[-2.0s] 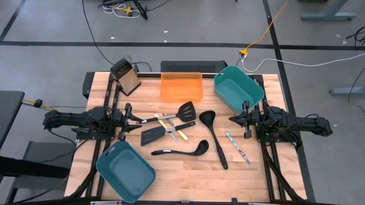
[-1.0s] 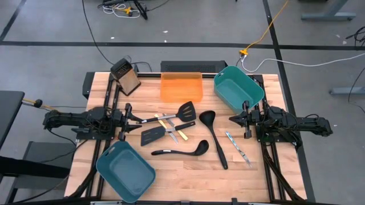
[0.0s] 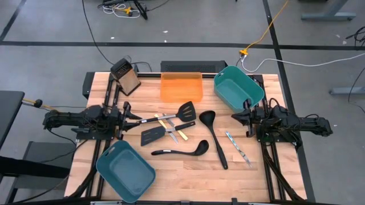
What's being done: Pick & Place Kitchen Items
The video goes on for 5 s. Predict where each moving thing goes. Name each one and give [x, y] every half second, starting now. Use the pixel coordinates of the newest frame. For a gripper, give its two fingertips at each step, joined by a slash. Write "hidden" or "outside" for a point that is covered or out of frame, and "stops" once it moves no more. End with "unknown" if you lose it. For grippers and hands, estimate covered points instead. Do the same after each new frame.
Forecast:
robot's left gripper: [142, 119]/[141, 124] [140, 117]/[138, 122] [136, 112]/[135, 117] [133, 106]/[132, 111] [127, 97]/[126, 103] [124, 91]/[122, 98] [123, 90]/[122, 97] [123, 90]/[122, 97] [122, 89]/[121, 95] [122, 86]/[122, 92] [125, 86]/[124, 92]
robot's right gripper: [232, 116]/[232, 116] [235, 112]/[235, 112] [238, 107]/[238, 107] [241, 100]/[241, 100] [246, 92]/[246, 92] [247, 86]/[247, 86] stops

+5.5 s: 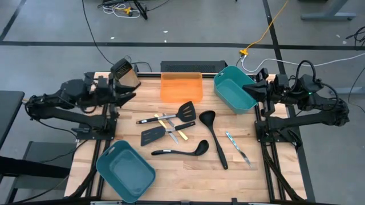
robot's left gripper: [138, 90]/[139, 95] [144, 91]/[145, 97] [146, 91]/[148, 98] stops
robot's right gripper: [242, 87]/[242, 87] [242, 87]/[242, 87] [239, 90]/[239, 89] [238, 92]/[238, 89] [238, 90]/[238, 87] [240, 88]/[240, 82] [233, 99]/[233, 90] [228, 107]/[229, 99] [227, 118]/[228, 110] [226, 126]/[227, 119] [224, 138]/[226, 130]

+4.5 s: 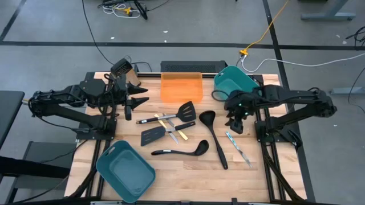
robot's right gripper: [226, 126]/[227, 119] [224, 138]/[226, 130] [222, 146]/[224, 138] [221, 149]/[223, 142] [222, 148]/[223, 141] [223, 150]/[224, 142] [224, 147]/[225, 140] [230, 143]/[230, 135] stops

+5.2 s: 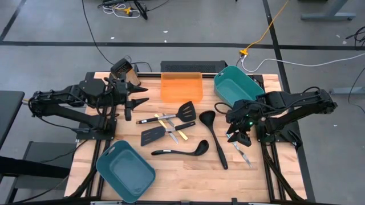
robot's right gripper: [229, 142]/[228, 135] [229, 143]/[228, 135] [226, 140]/[227, 132] [220, 143]/[222, 135] [219, 142]/[223, 135] [222, 144]/[226, 137] [219, 147]/[224, 141] [213, 150]/[218, 144] [218, 151]/[223, 145] [216, 147]/[222, 142] [215, 147]/[220, 142]

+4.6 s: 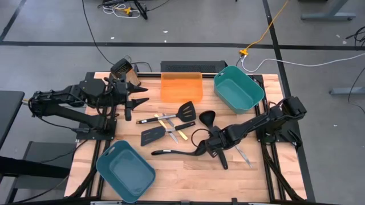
large black ladle: [213, 135] [213, 135] [213, 135] [213, 135] [213, 135] [211, 136] [210, 137] [212, 136] [213, 134] [214, 130] [208, 124]
robot's right gripper: [215, 147]/[221, 142] [215, 147]/[220, 142] [214, 147]/[219, 142] [214, 147]/[219, 143] [214, 147]/[218, 144] [215, 147]/[217, 145] [215, 147]/[217, 145] [215, 147]/[217, 145] [217, 145]/[219, 143] [218, 142]/[220, 140] [214, 136]/[215, 134]

